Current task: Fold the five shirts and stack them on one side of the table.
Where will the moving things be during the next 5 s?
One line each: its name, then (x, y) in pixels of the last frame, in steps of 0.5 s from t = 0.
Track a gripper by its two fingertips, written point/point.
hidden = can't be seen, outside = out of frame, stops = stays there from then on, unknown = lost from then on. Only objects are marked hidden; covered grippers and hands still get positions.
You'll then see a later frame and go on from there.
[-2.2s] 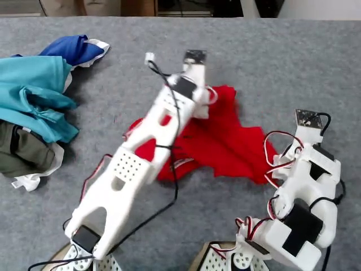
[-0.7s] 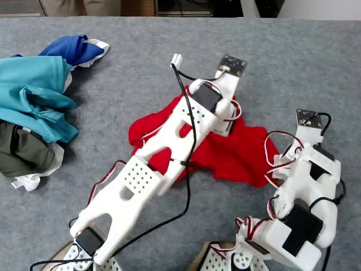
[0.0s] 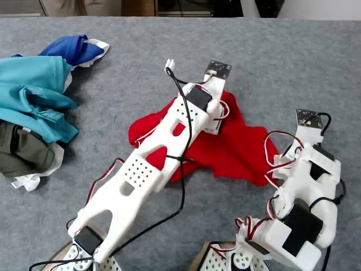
red shirt: (202, 138) (202, 137) (202, 136) (202, 133) (218, 115) (215, 100) (213, 110) (214, 117) (207, 117) (206, 129) (213, 147)
left gripper: (209, 109)/(213, 111) (205, 104)/(208, 106) (190, 90)/(193, 91) (179, 75)/(182, 76) (157, 66)/(160, 67) (80, 72)/(84, 72) (55, 87)/(60, 87) (64, 98)/(68, 98) (38, 98)/(43, 97) (15, 98)/(21, 98) (15, 108)/(21, 108)
right gripper: (278, 169)/(281, 171) (278, 169)/(281, 171) (278, 169)/(281, 171) (281, 162)/(285, 164) (317, 94)/(322, 95) (348, 34)/(353, 36) (340, 8)/(347, 8) (323, 0)/(333, 0) (329, 16)/(340, 16) (346, 53)/(353, 52) (357, 81)/(360, 81)

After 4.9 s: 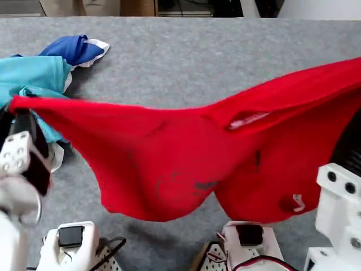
red shirt: (212, 150) (217, 135) (209, 158) (202, 167) (191, 141) (189, 129) (189, 121) (190, 117) (190, 114) (192, 130) (196, 138)
left gripper: (12, 105)/(19, 105) (24, 120)/(30, 121) (20, 131)/(26, 132) (30, 120)/(36, 121) (65, 83)/(70, 83) (84, 65)/(88, 65) (90, 61)/(94, 61) (94, 65)/(97, 65) (97, 69)/(101, 69) (101, 94)/(105, 94) (107, 131)/(111, 131)
right gripper: (359, 93)/(360, 93) (348, 34)/(358, 34) (358, 104)/(360, 104) (335, 85)/(338, 85) (278, 45)/(283, 42) (255, 31)/(260, 27) (244, 8)/(249, 6) (243, 13)/(248, 11) (244, 25)/(248, 22) (241, 73)/(245, 71) (254, 132)/(258, 129)

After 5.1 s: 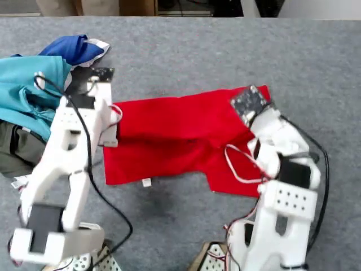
left gripper: (108, 138)/(112, 139) (110, 160)/(114, 160) (111, 168)/(115, 169) (111, 174)/(116, 174) (112, 179)/(116, 180) (99, 182)/(124, 186) (92, 139)/(112, 140) (100, 124)/(119, 125) (102, 121)/(117, 122) (104, 121)/(116, 122) (106, 122)/(115, 122)
right gripper: (257, 143)/(261, 141) (260, 166)/(263, 164) (262, 175)/(266, 172) (264, 181)/(268, 178) (267, 186)/(271, 183) (266, 188)/(288, 171) (272, 172)/(291, 159) (274, 126)/(290, 117) (264, 109)/(277, 102) (261, 104)/(271, 100) (260, 103)/(267, 100)

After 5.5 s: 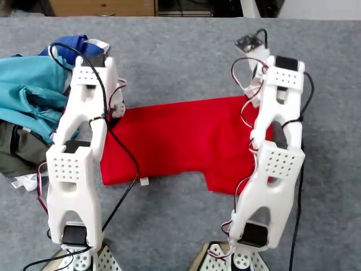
red shirt: (195, 143) (195, 143) (195, 143) (195, 143) (195, 143) (195, 143) (195, 143) (193, 142) (189, 140) (186, 139) (184, 137)
left gripper: (107, 122)/(115, 123) (99, 119)/(113, 120) (92, 121)/(108, 123) (84, 141)/(101, 144) (77, 161)/(94, 164) (73, 169)/(91, 172) (74, 172)/(92, 175) stops
right gripper: (258, 102)/(263, 100) (260, 99)/(270, 96) (274, 92)/(289, 86) (267, 129)/(282, 120) (260, 167)/(274, 154) (250, 191)/(258, 175) (246, 192)/(249, 183) (244, 179)/(247, 174) (244, 160)/(246, 156) (244, 141)/(245, 137) (241, 132)/(243, 128)

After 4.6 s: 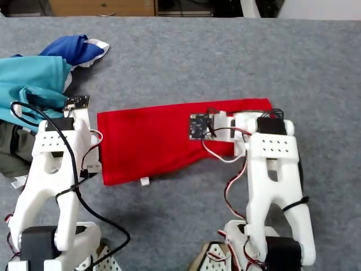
red shirt: (185, 138) (184, 137) (184, 138) (184, 138) (184, 138) (184, 138) (180, 138) (171, 139) (180, 135) (196, 134) (205, 130)
left gripper: (74, 174)/(92, 177) (74, 174)/(92, 177) (76, 172)/(95, 174) (85, 162)/(108, 158) (89, 159)/(112, 155) (94, 157)/(116, 152) (102, 148)/(107, 148) (94, 142)/(98, 142) (127, 122)/(132, 123) (184, 120)/(188, 121) (215, 120)/(219, 122)
right gripper: (244, 138)/(245, 134) (240, 131)/(242, 127) (243, 128)/(249, 100) (260, 132)/(273, 115) (267, 134)/(281, 123) (273, 135)/(290, 131) (273, 135)/(290, 131) (306, 140)/(323, 143) (314, 145)/(330, 150) (313, 145)/(329, 150) (310, 147)/(327, 152)

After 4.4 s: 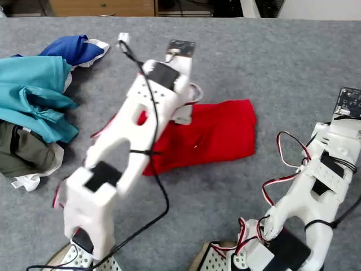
red shirt: (195, 135) (203, 131) (211, 128) (216, 128) stops
left gripper: (178, 120)/(182, 121) (209, 120)/(213, 121) (234, 121)/(239, 123) (242, 121)/(249, 124) (220, 110)/(234, 115) (177, 101)/(192, 106) (165, 117)/(180, 118) (140, 133)/(158, 134) (130, 141)/(144, 135) stops
right gripper: (314, 145)/(330, 150) (311, 146)/(327, 152) (309, 147)/(325, 152) (309, 147)/(325, 152) (306, 143)/(322, 147) (288, 124)/(305, 122) (273, 130)/(289, 124) (267, 134)/(282, 127) (236, 135)/(250, 126) (236, 108)/(241, 105) (243, 91)/(250, 89)

